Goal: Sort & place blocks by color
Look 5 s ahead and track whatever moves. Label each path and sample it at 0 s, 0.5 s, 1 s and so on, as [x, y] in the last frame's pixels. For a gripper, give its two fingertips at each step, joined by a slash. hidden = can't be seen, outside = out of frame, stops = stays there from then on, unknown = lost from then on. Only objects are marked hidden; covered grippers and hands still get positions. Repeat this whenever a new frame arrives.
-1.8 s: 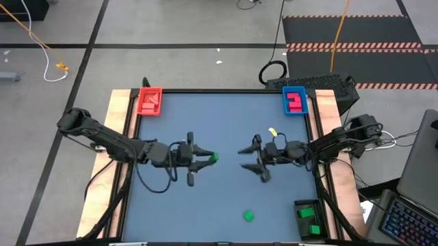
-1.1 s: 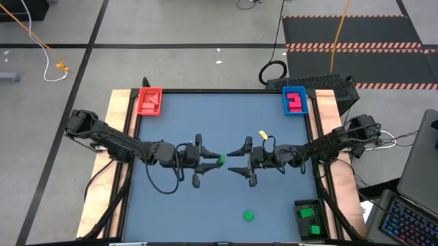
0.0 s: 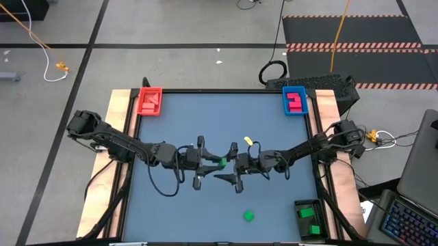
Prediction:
green rectangular block: [222, 162] [222, 164] [222, 166] [226, 173] [259, 184] [293, 201] [304, 208] [314, 215] stops
robot's left gripper: [224, 161]/[224, 167] [225, 162]/[224, 168] [225, 164]/[224, 170] [222, 160]/[220, 173] [217, 162]/[215, 175] stops
robot's right gripper: [214, 174]/[213, 161] [214, 175]/[213, 162] [214, 172]/[213, 167] [219, 177]/[218, 172] [261, 194]/[261, 190] [304, 214]/[306, 211] [319, 223]/[323, 219] [308, 226]/[312, 220] [265, 216]/[265, 209] [252, 227]/[248, 218] [251, 222]/[246, 214]

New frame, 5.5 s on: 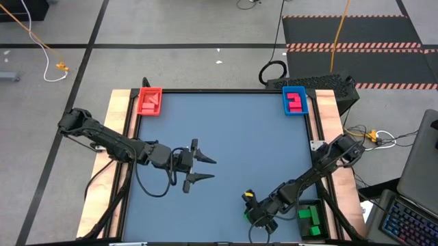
green cube: [248, 216] [246, 213] [248, 207] [248, 206] [248, 205] [248, 206] [249, 201] hidden hidden hidden hidden
robot's left gripper: [217, 163]/[215, 176] [217, 163]/[215, 176] [217, 163]/[215, 176] [217, 163]/[215, 176] [217, 163]/[215, 176] [217, 163]/[215, 176] [217, 163]/[215, 176] [217, 163]/[215, 176] [201, 157]/[201, 168] [164, 146]/[172, 152] [148, 140]/[156, 145]
robot's right gripper: [250, 221]/[245, 213] [248, 215]/[244, 209] [248, 208]/[247, 207] [248, 208]/[248, 204] [246, 208]/[247, 197] [246, 210]/[249, 198] [251, 204]/[252, 196] [256, 192]/[257, 189] [239, 190]/[239, 186] [229, 179]/[230, 171] [228, 183]/[229, 173]

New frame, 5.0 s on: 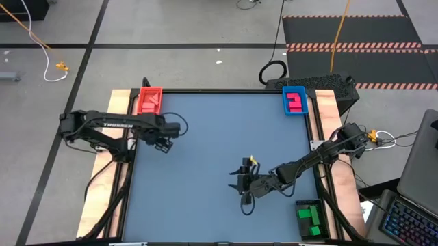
green cube: hidden hidden [151, 138] [151, 138] [151, 137] [153, 138] [155, 137] [157, 136] [156, 136] [162, 137] [186, 140]
robot's left gripper: [148, 140]/[156, 145] [147, 137]/[154, 143] [147, 136]/[152, 144] [146, 136]/[151, 143] [146, 136]/[151, 143] [149, 139]/[154, 145] [150, 136]/[154, 143] [155, 132]/[159, 140] [155, 134]/[159, 141] [155, 135]/[158, 140] [168, 136]/[170, 140]

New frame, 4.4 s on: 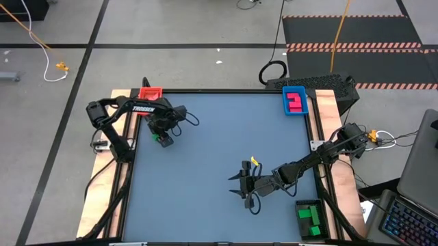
green cube: [155, 137] [179, 139] [204, 142] [215, 151] [217, 161] [221, 164] [224, 167] [225, 168] [239, 176] [265, 190] [284, 203]
robot's left gripper: [154, 134]/[158, 141] [158, 137]/[161, 141] [204, 131]/[205, 136] [220, 153]/[219, 159] [218, 156]/[217, 162] [222, 160]/[221, 166] [227, 167]/[227, 173] [226, 169]/[226, 174] [225, 167]/[224, 174] [225, 163]/[224, 171] [228, 160]/[227, 168]
robot's right gripper: [229, 189]/[228, 179] [228, 188]/[228, 178] [224, 178]/[225, 168] [219, 173]/[222, 162] [220, 181]/[222, 168] [218, 172]/[220, 159] [218, 171]/[220, 158] [220, 167]/[221, 158] [225, 169]/[227, 163] [259, 189]/[263, 180] [275, 212]/[273, 203]

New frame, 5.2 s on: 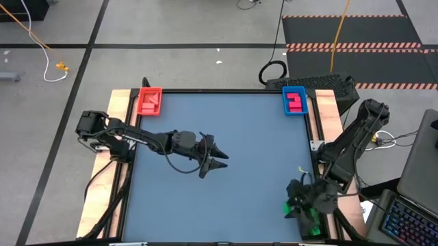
green cube: [287, 208] [303, 213] [307, 213] stops
robot's left gripper: [228, 158]/[227, 166] [227, 159]/[226, 166] [227, 157]/[226, 165] [219, 137]/[219, 146] [201, 133]/[201, 134] [188, 132]/[188, 132] [181, 139]/[181, 139] [181, 140]/[181, 140] [181, 143]/[181, 143] [178, 142]/[178, 142] [176, 141]/[176, 141]
robot's right gripper: [284, 216]/[283, 208] [311, 215]/[314, 209] [314, 216]/[319, 206] [284, 194]/[285, 183] [274, 155]/[274, 153] [270, 149]/[270, 148] [269, 146]/[269, 146] [268, 147]/[268, 147] stops

